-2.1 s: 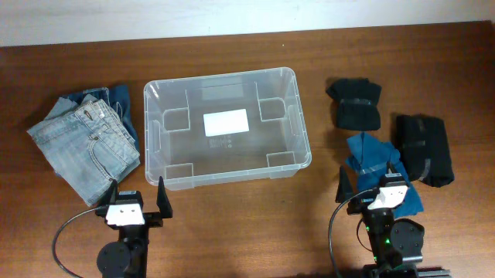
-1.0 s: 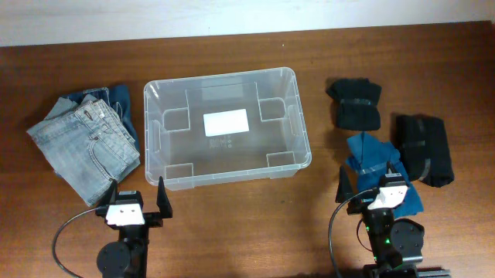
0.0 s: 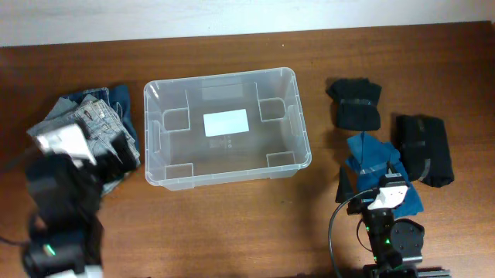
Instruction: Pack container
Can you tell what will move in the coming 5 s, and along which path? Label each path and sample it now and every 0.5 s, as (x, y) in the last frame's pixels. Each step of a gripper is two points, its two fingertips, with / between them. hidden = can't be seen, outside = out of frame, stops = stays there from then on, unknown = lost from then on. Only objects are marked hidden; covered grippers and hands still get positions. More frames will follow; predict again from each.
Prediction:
light blue folded jeans: (87, 148) (87, 148) (87, 148) (87, 148) (94, 139) (93, 136) (90, 135) (89, 138) (91, 144) (93, 150) (88, 134)
dark blue folded jeans: (94, 130) (94, 130) (94, 130) (94, 130) (99, 123) (100, 126) (99, 133) (98, 137) (95, 141) (93, 145) (93, 146)
robot's left gripper: (80, 151)/(124, 137) (44, 174)/(64, 143) (55, 180)/(71, 153) (66, 180)/(83, 158) (89, 156)/(95, 151) (85, 133)/(86, 131) (76, 134)/(78, 132) (75, 141)/(78, 137) (71, 136)/(73, 134) (68, 155)/(78, 143) (79, 158)/(79, 157)

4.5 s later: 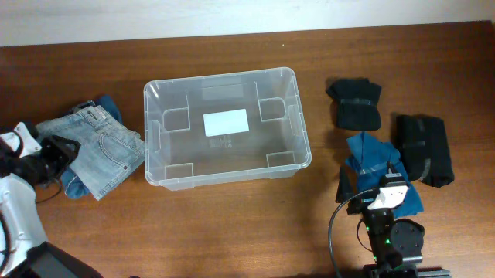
light blue folded jeans: (93, 150) (88, 134) (84, 117) (117, 117) (151, 117) (180, 117) (189, 118) (198, 118) (195, 119) (194, 122) (192, 127)
robot's left gripper: (68, 155)/(78, 143) (79, 158)/(79, 157) (65, 110)/(66, 108) (109, 89)/(111, 90) (168, 109)/(169, 110) (177, 114)/(178, 115) (176, 109)/(177, 109) (192, 108)/(193, 108) (191, 109)/(193, 109) (180, 102)/(208, 113) (182, 104)/(185, 105)

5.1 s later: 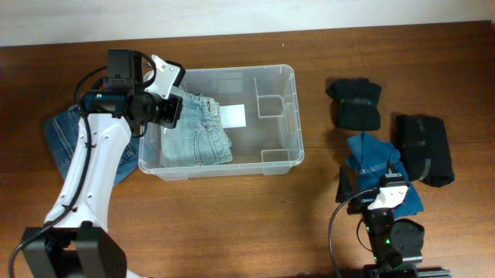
dark blue folded jeans: (90, 144) (90, 144) (90, 144) (90, 144) (90, 144) (90, 144) (90, 144) (90, 144) (90, 144) (91, 144) (83, 137)
robot's left gripper: (179, 106)/(180, 106) (177, 119)/(178, 119) (176, 120)/(177, 120) (169, 92)/(169, 92) (101, 103)/(129, 99) (42, 129)/(68, 114) (29, 149)/(50, 128) (52, 165)/(71, 144) (57, 166)/(76, 146) (73, 157)/(80, 149) (79, 153)/(81, 150)

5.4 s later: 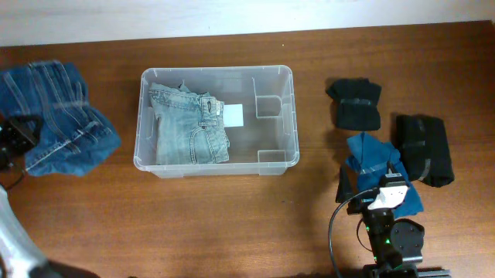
dark blue folded jeans: (56, 120) (147, 90) (185, 105) (184, 118) stops
robot's left gripper: (34, 122)/(39, 119) (126, 90)/(132, 88) (169, 104)/(175, 102) (152, 110)/(177, 104) (154, 90)/(161, 90) (178, 109)/(180, 110) (169, 105)/(184, 107) (112, 74)/(160, 77) (97, 82)/(145, 82) (108, 88)/(151, 85) (108, 89)/(151, 86)
robot's right gripper: (343, 167)/(382, 164) (342, 167)/(382, 164) (343, 167)/(382, 164) (342, 167)/(382, 164) (343, 167)/(382, 164) (343, 167)/(382, 164) (343, 167)/(382, 164) (343, 167)/(382, 164) (344, 165)/(381, 164) (350, 118)/(392, 122) (358, 150)/(398, 149)

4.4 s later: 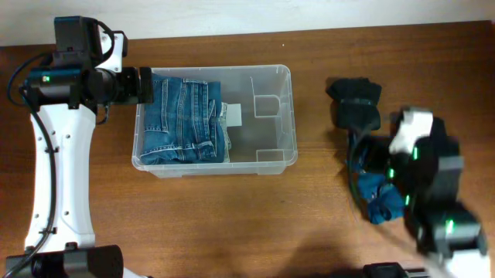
blue taped garment bundle: (379, 178) (383, 180) (387, 182) (391, 184) (361, 160) (296, 87) (245, 115) stops
robot's right gripper: (351, 131)/(393, 135) (357, 144)/(398, 144) (351, 162)/(388, 163) (373, 168)/(379, 168) (355, 142)/(358, 142) (269, 65)/(272, 65) (238, 99)/(245, 100) (227, 87)/(267, 85) (268, 92)/(315, 86) (364, 98)/(422, 105) (447, 115)/outside

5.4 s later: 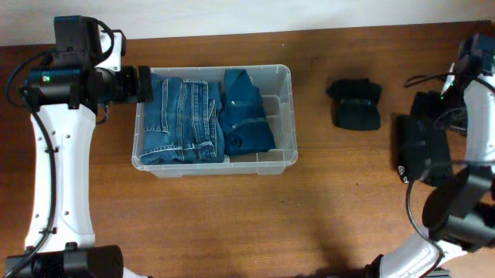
large black taped garment bundle: (424, 150) (423, 150) (423, 150) (420, 149) (416, 95) (311, 66) (277, 76) (267, 95) (257, 113) stops
robot's right gripper: (415, 122)/(456, 134) (409, 128)/(447, 138) (412, 140)/(430, 145) (421, 145)/(421, 145) (437, 94)/(437, 94) (311, 53)/(311, 53) (257, 90)/(257, 90) (240, 91)/(268, 90) (256, 110)/(257, 110) (257, 102)/(264, 101) (344, 65)/(382, 67)

